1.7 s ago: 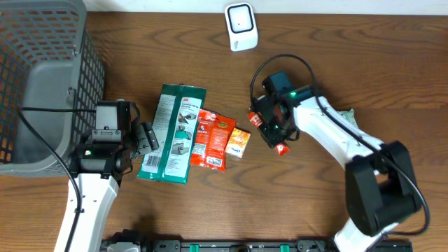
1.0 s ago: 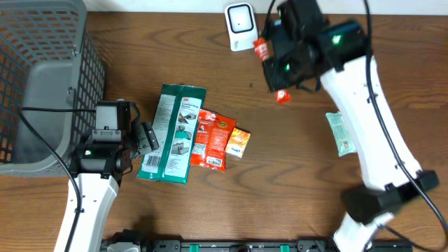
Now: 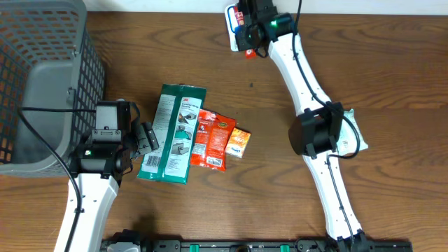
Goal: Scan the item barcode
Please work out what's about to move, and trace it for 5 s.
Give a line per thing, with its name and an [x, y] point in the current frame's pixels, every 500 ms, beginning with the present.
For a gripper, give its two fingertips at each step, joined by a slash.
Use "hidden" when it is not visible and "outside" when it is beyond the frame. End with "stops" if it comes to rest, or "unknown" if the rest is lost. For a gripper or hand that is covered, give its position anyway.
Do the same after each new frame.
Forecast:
red stick sachet: [244, 31] [245, 30] [246, 30] [283, 30] [305, 61] [313, 103] [319, 122] [335, 123] [340, 124] stops
mint green packet: [346, 132] [346, 132] [346, 132] [346, 132] [346, 132] [346, 132] [347, 132] [352, 132] [363, 136] stops
robot's right gripper: [245, 38]/[245, 38] [245, 35]/[245, 35] [247, 38]/[247, 38] [277, 41]/[277, 41] [295, 59]/[295, 59] [319, 116]/[319, 116] [314, 125]/[314, 125] [337, 128]/[338, 128] [325, 130]/[345, 134] [283, 124]/[305, 123] [244, 124]/[273, 120]

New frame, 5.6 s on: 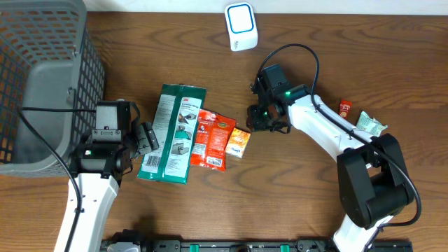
small orange tissue pack: [238, 143] [238, 143] [238, 143] [237, 143] [237, 143] [243, 141] [263, 131] [264, 131] [264, 131] hidden hidden
robot's right gripper: [247, 124]/[261, 123] [243, 126]/[257, 125] [239, 129]/[252, 128] [241, 132]/[253, 132] [240, 136]/[248, 137] [247, 137]/[247, 137] [270, 126]/[281, 125] [258, 114]/[272, 112] [247, 131]/[258, 129] [252, 133]/[262, 131] [258, 138]/[267, 133]

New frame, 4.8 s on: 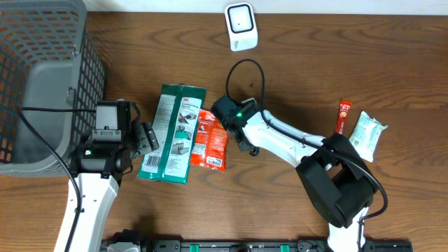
robot's right gripper: [258, 138]/[267, 134] [253, 136]/[262, 132] [256, 136]/[262, 133] [259, 135]/[265, 132] [262, 137]/[268, 132] [247, 137]/[264, 126] [255, 132]/[266, 127] [253, 135]/[263, 130] [256, 135]/[264, 131] [259, 138]/[266, 134] [261, 136]/[265, 134]

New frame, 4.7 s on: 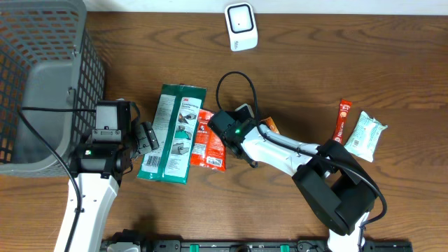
small orange tissue pack: [268, 132] [268, 132] hidden hidden [254, 130] [259, 135] stops
robot's right gripper: [261, 137]/[265, 134] [263, 136]/[264, 135] [264, 129]/[264, 129] [273, 118]/[273, 118] [258, 129]/[258, 129] [263, 135]/[263, 135] [261, 133]/[266, 135] [258, 126]/[269, 129] [262, 118]/[278, 120] stops

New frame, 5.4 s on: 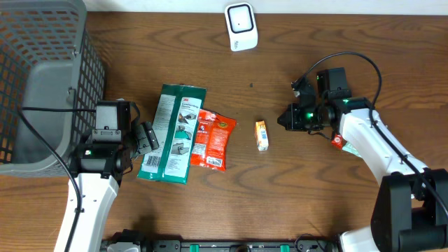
small orange tissue pack: [262, 136] [262, 136] [262, 136] [262, 136] [262, 136] [259, 136] [255, 136] [252, 137] [249, 138] [246, 139] [243, 139]
robot's right gripper: [279, 120]/[279, 120] [284, 127]/[284, 127] [277, 132]/[277, 132] [273, 133]/[278, 132] [272, 136]/[276, 135] [275, 135]/[275, 135] [265, 139]/[265, 139] [250, 140]/[259, 139] [248, 129]/[260, 127] [249, 138]/[258, 137] [245, 141]/[253, 140]

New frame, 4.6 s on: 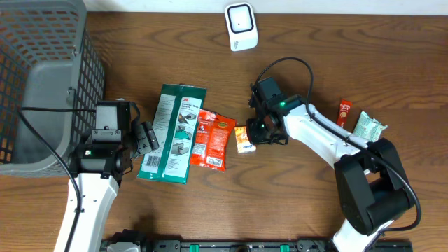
small orange tissue pack: [245, 139] [243, 139] [260, 131] [297, 73] [304, 29] hidden [254, 19] [281, 24] [309, 28] [339, 68] [365, 109]
robot's right gripper: [250, 139]/[257, 138] [245, 140]/[250, 140] [267, 130]/[267, 130] [307, 75]/[307, 75] [288, 14]/[288, 14] [248, 3]/[248, 3] [245, 18]/[245, 18] [247, 22]/[247, 22] [300, 29]/[300, 29] [356, 76]/[356, 76] [368, 109]/[370, 109]

